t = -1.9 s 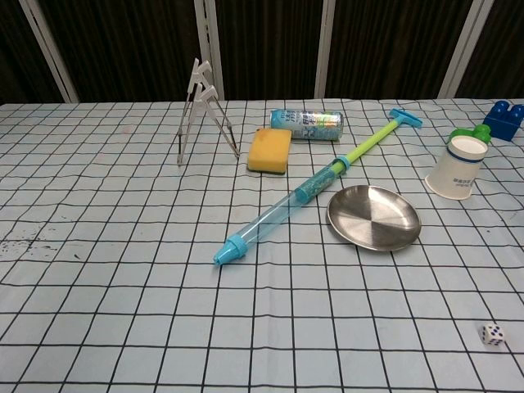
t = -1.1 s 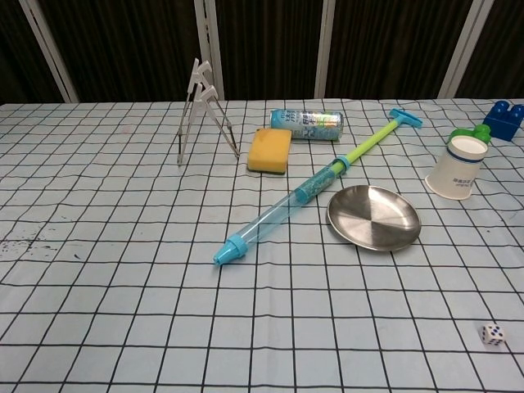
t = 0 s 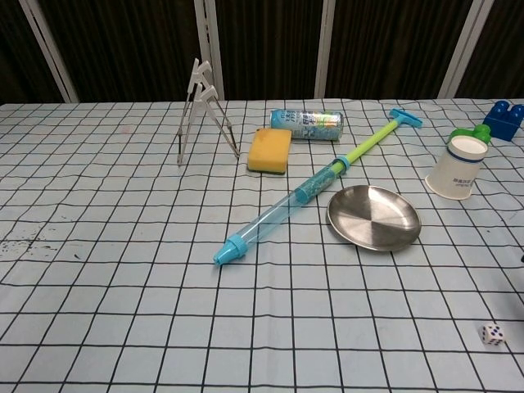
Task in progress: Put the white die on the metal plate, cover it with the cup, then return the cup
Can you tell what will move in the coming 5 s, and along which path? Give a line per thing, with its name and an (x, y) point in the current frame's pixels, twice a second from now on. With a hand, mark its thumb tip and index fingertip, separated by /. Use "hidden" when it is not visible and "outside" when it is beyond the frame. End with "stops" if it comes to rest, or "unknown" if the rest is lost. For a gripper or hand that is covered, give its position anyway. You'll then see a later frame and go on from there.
white die: (492, 334) (492, 334) (492, 334) (492, 334) (491, 334) (492, 334) (491, 332) (490, 329) (490, 328) (494, 310) (467, 246)
robot hand: outside (522, 357)/(511, 307) (522, 362)/(502, 310) (510, 360)/(488, 309) (494, 355)/(478, 310) (493, 349)/(484, 312) (492, 342)/(490, 314) (492, 338)/(493, 316) (490, 337)/(493, 316) (494, 319)/(497, 298) (466, 255)/(469, 235)

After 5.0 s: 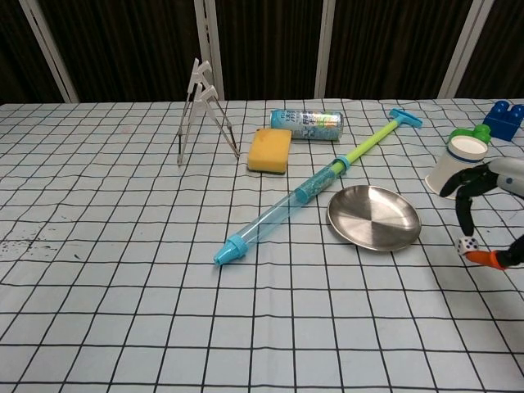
white die: (467, 246) (397, 234) (381, 223) (371, 216) stops
white paper cup: (456, 168) (456, 168) (456, 168) (456, 168) (456, 168) (456, 168) (456, 168) (456, 168) (457, 170) (445, 166) (399, 182)
robot hand: (466, 255)/(469, 235) (396, 241)/(398, 223) (380, 229)/(382, 213) (370, 221)/(371, 206) (383, 221)/(365, 172) (411, 167)/(398, 106) (456, 156)/(446, 111) (468, 168)/(463, 132) (467, 168)/(469, 139) (456, 163)/(457, 133) (412, 178)/(407, 145)

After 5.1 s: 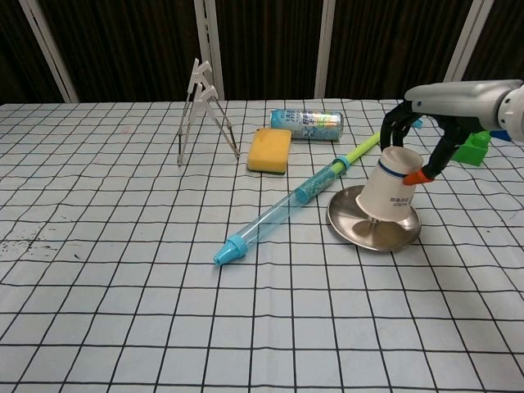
white paper cup: (390, 185) (373, 188) (379, 195) (376, 196) (389, 214) (357, 214) (366, 190) (382, 214) (357, 214) (360, 192) (394, 197)
round metal plate: (374, 218) (374, 218) (374, 218) (374, 218) (378, 219) (366, 227) (363, 221) (368, 219) (359, 222) (362, 210) (385, 211)
robot hand: (404, 181)/(397, 147) (386, 185)/(381, 151) (391, 192)/(386, 160) (387, 195)/(382, 161) (404, 214)/(394, 179) (368, 214)/(360, 179) (375, 193)/(370, 156) (395, 219)/(384, 179) (365, 219)/(356, 179) (368, 200)/(363, 160) (401, 209)/(395, 169)

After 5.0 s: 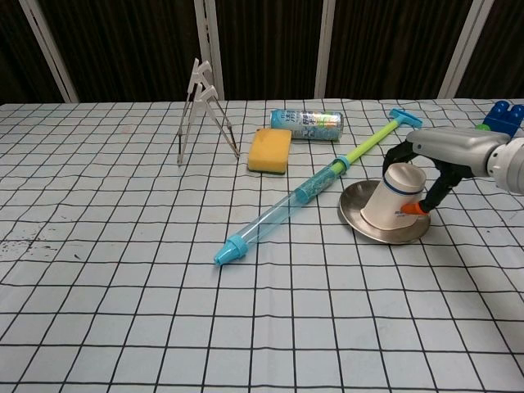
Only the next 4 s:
white paper cup: (394, 197) (356, 210) (355, 195) (402, 161) (452, 151) (469, 165) (466, 171) (469, 176) (469, 176)
round metal plate: (385, 211) (358, 223) (351, 226) (355, 223) stops
robot hand: (401, 209)/(395, 169) (364, 223)/(358, 180) (362, 208)/(356, 165) (407, 173)/(405, 131) (455, 161)/(455, 122) (471, 177)/(471, 137) (469, 188)/(467, 144) (481, 198)/(450, 135) outside

